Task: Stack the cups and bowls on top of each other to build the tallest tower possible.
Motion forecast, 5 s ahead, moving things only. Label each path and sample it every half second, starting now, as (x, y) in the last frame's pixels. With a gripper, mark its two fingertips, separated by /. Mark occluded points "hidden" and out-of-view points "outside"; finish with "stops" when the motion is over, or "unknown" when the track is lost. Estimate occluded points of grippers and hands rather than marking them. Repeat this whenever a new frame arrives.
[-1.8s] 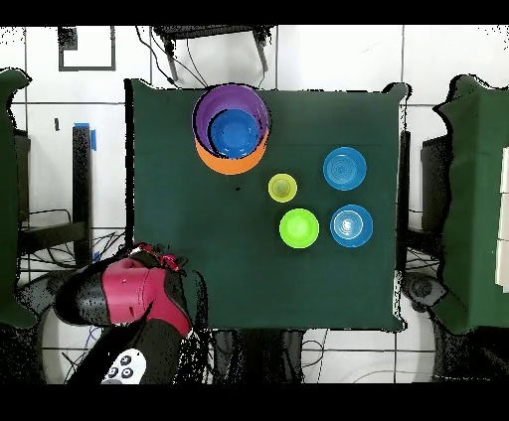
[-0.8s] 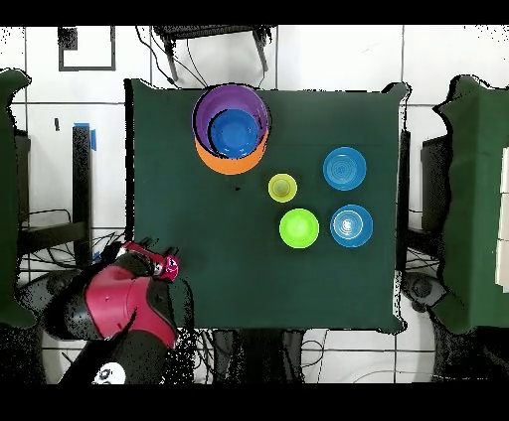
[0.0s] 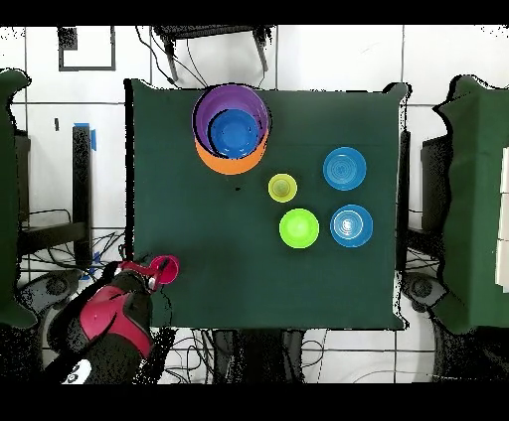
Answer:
pink cup: (165, 269) (165, 269) (162, 271) (159, 276) (158, 286) (159, 292) stops
gripper: (151, 254)/(166, 258) (162, 253)/(176, 257) (155, 254)/(168, 258) (146, 255)/(160, 259) (139, 266)/(153, 270) (148, 275)/(161, 279) (150, 273)/(163, 278) (151, 274)/(164, 279) (152, 276)/(165, 281) (147, 277)/(160, 281) (139, 278)/(152, 283)

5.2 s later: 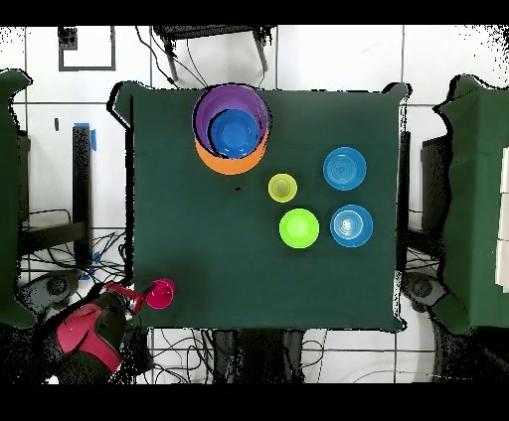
pink cup: (159, 293) (159, 293) (159, 293) (162, 294) (161, 293) (157, 284) (150, 258) (155, 235) (160, 203) (164, 172) (173, 144)
gripper: (138, 278)/(151, 283) (137, 279)/(150, 284) (143, 281)/(156, 286) (151, 285)/(158, 288) (152, 287)/(152, 287) (147, 277)/(147, 277) (140, 250)/(140, 250) (143, 224)/(143, 224) (149, 192)/(149, 192) (152, 158)/(152, 158) (160, 135)/(160, 135)

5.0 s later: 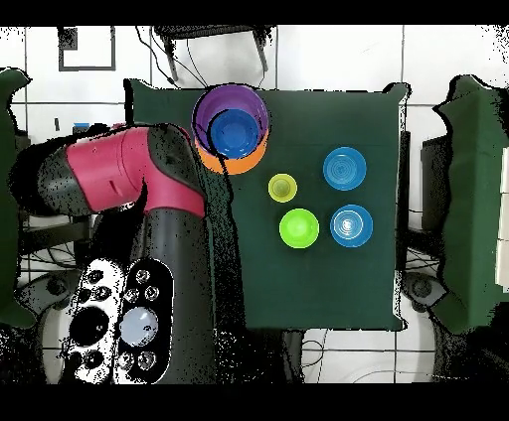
pink cup: (173, 144) hidden hidden hidden hidden hidden hidden hidden hidden hidden (229, 124)
gripper: (163, 129)/(163, 129) (176, 109)/(176, 109) (185, 107)/(185, 107) (195, 108)/(195, 108) (205, 108)/(205, 108) (209, 111)/(209, 111) (212, 114)/(212, 114) (216, 119)/(216, 119) (213, 127)/(213, 127) (210, 123)/(210, 123) (216, 116)/(216, 116)

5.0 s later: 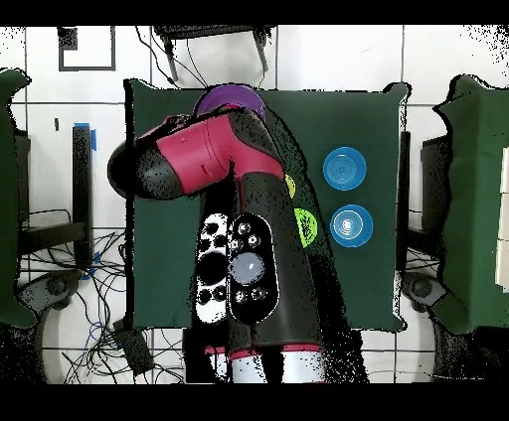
gripper: (215, 117)/(215, 117) (216, 116)/(216, 116) (215, 116)/(215, 116) (215, 117)/(215, 117) (206, 119)/(225, 121) (206, 120)/(225, 121) (206, 122)/(225, 124) (209, 123)/(228, 125) (217, 122)/(237, 125) (205, 121)/(225, 124) (189, 124)/(209, 126)

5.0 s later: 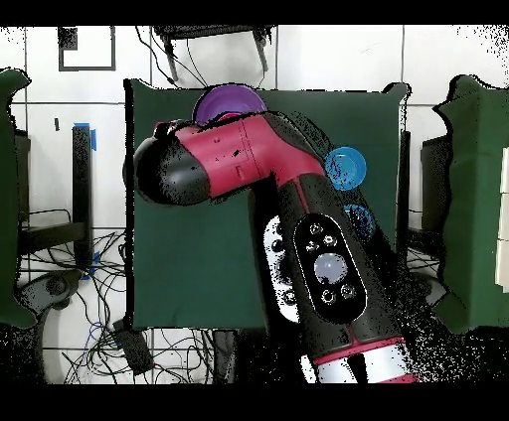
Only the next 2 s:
gripper: (189, 124)/(209, 126) (194, 126)/(214, 128) (209, 125)/(229, 126) (236, 121)/(257, 120) (252, 118)/(273, 115)

